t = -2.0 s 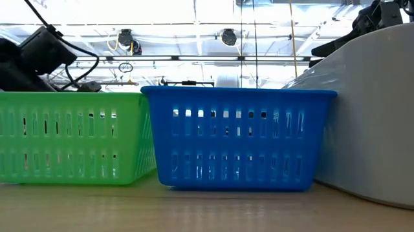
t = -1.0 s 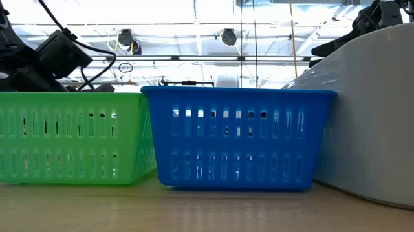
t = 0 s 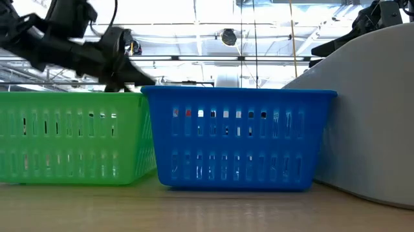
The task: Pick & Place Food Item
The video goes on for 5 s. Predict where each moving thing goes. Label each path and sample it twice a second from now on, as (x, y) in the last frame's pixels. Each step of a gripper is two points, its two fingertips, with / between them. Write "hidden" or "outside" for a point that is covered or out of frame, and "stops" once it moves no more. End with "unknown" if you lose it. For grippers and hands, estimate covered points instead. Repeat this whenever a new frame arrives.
red popcorn bag: (167, 122) (186, 104) (205, 85) (211, 74) (205, 73) (211, 75) (209, 76) (207, 71) (216, 49) (257, 0) (348, 0)
robot's left gripper: (158, 78)/(158, 78) (182, 36)/(182, 36) (201, 28)/(201, 28) (206, 27)/(206, 27) (206, 31)/(206, 31) (206, 30)/(206, 30) (206, 30)/(206, 30) (206, 30)/(206, 30) (199, 19)/(199, 8) (185, 12)/outside (185, 12)/outside
robot's right gripper: (313, 75)/(310, 83) (311, 72)/(310, 82) (291, 67)/(291, 74) (249, 57)/(252, 69) (230, 47)/(230, 63) (227, 53)/(230, 68) (228, 60)/(231, 67) (229, 63)/(230, 64) (235, 56)/(236, 56) outside outside

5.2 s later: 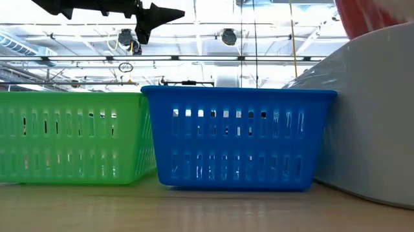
red popcorn bag: (385, 0) (367, 16) (359, 29) (351, 57) (347, 83) (346, 87) (346, 90) (347, 95) (346, 91) (345, 93) (339, 104)
robot's right gripper: outside (385, 16)/(383, 18) (371, 28)/(369, 30) (365, 46)/(364, 48) (360, 74)/(359, 75) (360, 72)/(360, 73) (361, 73)/(360, 74) (368, 83)/(367, 83) (369, 76)/(365, 80) (370, 75)/(364, 81) (374, 71)/(359, 84)

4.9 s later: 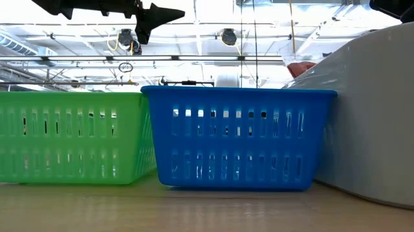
red popcorn bag: (340, 104) (338, 107) (336, 111) (335, 110) (334, 113) (334, 115) hidden hidden hidden hidden hidden
robot's left gripper: (185, 12)/outside (185, 12)/outside (185, 12)/outside (185, 12)/outside (185, 12)/outside (185, 12)/outside (185, 12)/outside (185, 12)/outside (185, 8)/outside (162, 74)/(171, 63) (97, 120)/(112, 120)
robot's right gripper: (373, 71)/(360, 84) (376, 66)/(357, 85) (374, 66)/(353, 85) (367, 55)/(347, 74) (367, 54)/(347, 73) (367, 46)/(346, 66) (367, 39)/(346, 60) (357, 41)/(339, 59) outside outside outside

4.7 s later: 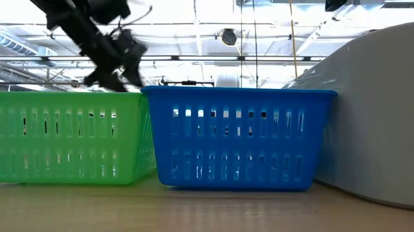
donut with light blue icing: hidden hidden hidden hidden hidden (158, 10) (171, 2) (210, 51) (221, 78) (223, 97) (223, 114)
robot's left gripper: (132, 99)/(144, 94) (101, 127)/(115, 127) (100, 147)/(114, 149) (106, 148)/(114, 150) (118, 134)/(123, 132) (163, 44)/(163, 36) outside (223, 69)/(222, 62) (220, 106)/(221, 106) stops

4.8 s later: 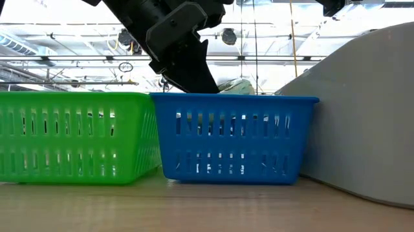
donut with light blue icing: (224, 108) (221, 122) (219, 133) stops
robot's left gripper: (219, 103)/(222, 103) (217, 101)/(223, 103) (216, 100)/(223, 102) (217, 86)/(223, 86) (175, 29)/(179, 27) (135, 66)/(145, 65) (128, 113)/(142, 110) (126, 137)/(140, 135) (128, 149)/(142, 147) (136, 138)/(140, 137) (149, 104)/(150, 104)
robot's right gripper: outside outside outside outside outside outside outside outside/(283, 2) stops

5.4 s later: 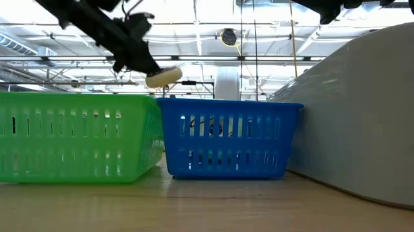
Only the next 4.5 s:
donut with light blue icing: (219, 134) (219, 134) (219, 134) (219, 134) (219, 134) (219, 136) (219, 147) stops
donut with chocolate icing: (164, 77) (168, 4) (202, 0) (209, 63) (215, 85) (220, 94) (215, 111) (220, 117) stops
robot's left gripper: (163, 73)/(163, 72) (165, 1)/(165, 0) outside (211, 57)/(211, 58) (218, 64)/(218, 65) (222, 80)/(222, 81) (217, 95)/(217, 96) (219, 101)/(221, 105) (218, 99)/(222, 106) (217, 100)/(223, 109)

